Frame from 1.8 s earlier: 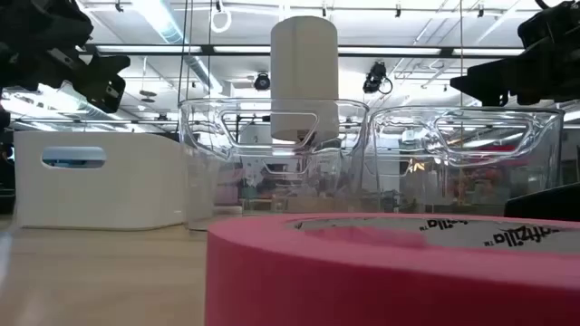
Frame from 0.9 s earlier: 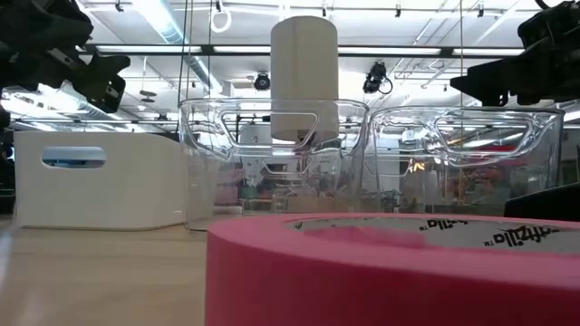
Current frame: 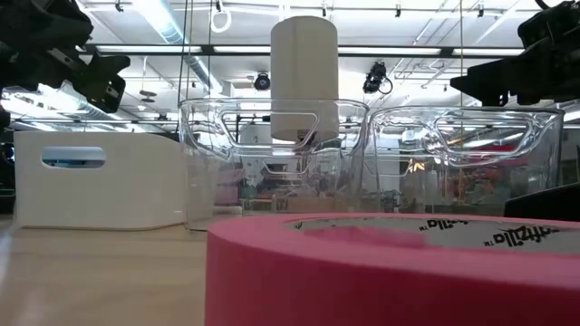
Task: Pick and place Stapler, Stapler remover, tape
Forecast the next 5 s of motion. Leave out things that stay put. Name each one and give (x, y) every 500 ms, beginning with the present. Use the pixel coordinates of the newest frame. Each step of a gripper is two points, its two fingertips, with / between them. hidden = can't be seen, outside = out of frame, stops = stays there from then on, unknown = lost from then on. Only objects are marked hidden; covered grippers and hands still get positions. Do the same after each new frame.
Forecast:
robot's left gripper: (125, 62)/(89, 33) (136, 68)/(107, 43) (150, 77)/(132, 56) (155, 75)/(142, 58) (155, 75)/(142, 57) (156, 72)/(143, 56) (157, 66)/(147, 53) stops
robot's right gripper: (468, 73)/(451, 84) (467, 72)/(451, 82) (447, 76)/(457, 84) (428, 92)/(440, 97) (380, 102)/(381, 117) (388, 132)/(400, 138) (397, 181)/(409, 181) (400, 200)/(412, 200) (402, 206)/(413, 205) (397, 214)/(407, 213) (405, 216)/(406, 216)

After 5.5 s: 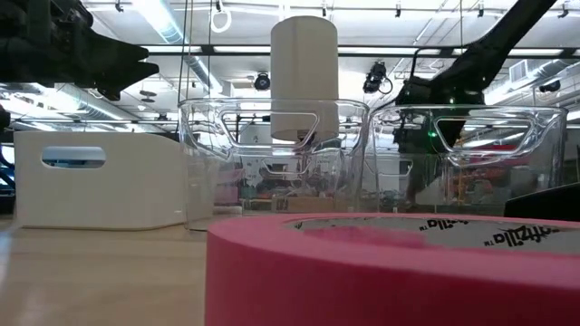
black staple remover: (411, 196) (395, 156) (360, 92) (307, 21) (275, 5) (272, 3) (274, 8) (276, 14) (275, 32) (235, 73) (154, 130)
robot's left gripper: (157, 67)/(147, 53) (157, 66)/(147, 52) (153, 59)/(136, 38) (164, 42)/(153, 14) (214, 9)/outside (262, 3)/outside (266, 11)/outside (269, 9)/(269, 4) (269, 18)/(269, 13) (244, 65)/(245, 60) (155, 129)/(157, 125)
robot's right gripper: (409, 196)/(409, 196) (394, 144)/(395, 144) (366, 105)/(366, 105) (317, 11)/(317, 11) outside outside (284, 1)/(284, 1) (286, 7)/(286, 7) (287, 10)/(289, 13) (317, 24)/(323, 28) (330, 44)/(336, 47)

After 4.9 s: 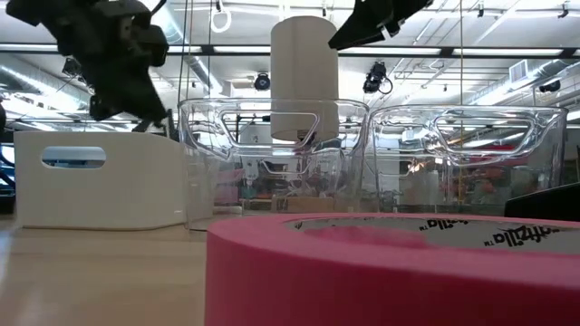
grey staple remover: hidden hidden hidden hidden hidden hidden hidden (208, 163) (185, 105) (146, 60) hidden
robot's left gripper: (163, 121)/(164, 117) (141, 142)/(146, 130) (174, 121)/(187, 114) (188, 149)/(202, 141) (186, 179)/(202, 173) (187, 189)/(204, 183) (196, 205)/(210, 203) (208, 180)/(211, 180) (189, 104)/(191, 103) (143, 52)/(144, 48) (128, 99)/(128, 96)

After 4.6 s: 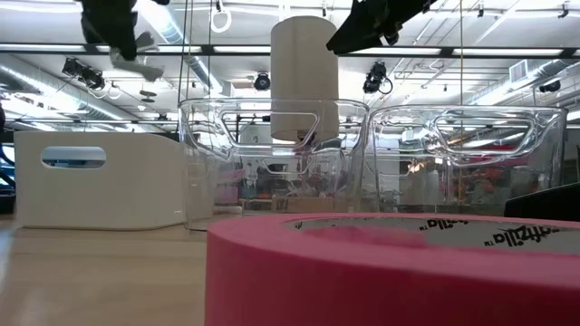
pink and white stapler: (217, 191) (217, 191) (217, 191) (217, 191) (217, 191) (217, 191) (217, 191) (217, 191) (208, 172) (219, 132) (233, 89)
robot's left gripper: (134, 64)/(134, 60) (128, 101)/(128, 98) (136, 104)/(137, 98) (165, 119)/(167, 122) (188, 137)/(186, 135) (184, 168)/(179, 168) (181, 182)/(175, 185) (176, 192)/(172, 194) (174, 171)/(170, 172) (184, 101)/(180, 101) (218, 49)/(213, 48)
robot's right gripper: (328, 47)/(334, 52) (328, 48)/(334, 52) (329, 49)/(335, 53) (329, 48)/(335, 53) (331, 53)/(336, 56) (331, 53)/(336, 56) (331, 53)/(337, 56) (331, 53)/(337, 56) (331, 53)/(337, 56) (316, 23)/(320, 30) (296, 22)/(301, 28)

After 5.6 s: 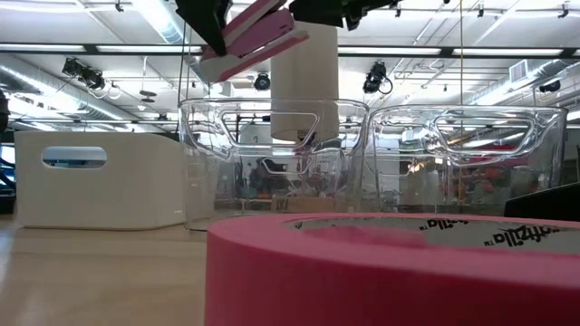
pink and white stapler: (249, 41) (257, 38) (268, 33) (276, 38) (320, 58) (371, 75) (389, 116) (394, 147) (405, 162) (411, 172) (414, 180)
robot's left gripper: (229, 53)/(225, 53) (233, 53)/(230, 54) (248, 47)/(245, 47) (247, 48)/(244, 47) (242, 49)/(240, 52) (231, 54)/(227, 58) stops
robot's right gripper: (290, 8)/(294, 16) (288, 11)/(292, 19) (290, 16)/(295, 22) (290, 17)/(293, 21) (311, 37)/(313, 41) (392, 42)/(391, 48) (408, 99)/(408, 102) (411, 131)/(413, 133) (413, 140)/(415, 143) (412, 131)/(413, 138) (453, 59)/(443, 77)

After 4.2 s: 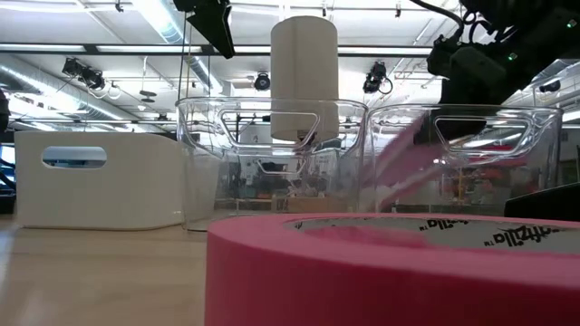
pink and white stapler: (410, 167) (412, 175) (415, 183) (416, 188) stops
green tape roll: hidden hidden hidden hidden hidden hidden hidden hidden hidden (369, 44) (288, 72)
robot's left gripper: (233, 54)/(230, 57) (233, 54)/(230, 57) (233, 54)/(231, 56) (232, 54)/(233, 55) (230, 56)/(234, 53) (231, 56)/(234, 53) (230, 56)/(234, 53) (230, 56)/(234, 53) (232, 56)/(236, 52) (239, 52)/(245, 48) (214, 63)/(215, 61)
robot's right gripper: (415, 140)/(417, 146) (410, 107)/(410, 114) (519, 11)/(504, 35) outside outside outside outside outside (567, 13)/(562, 21) (355, 48)/(354, 55) (273, 66)/(274, 72)

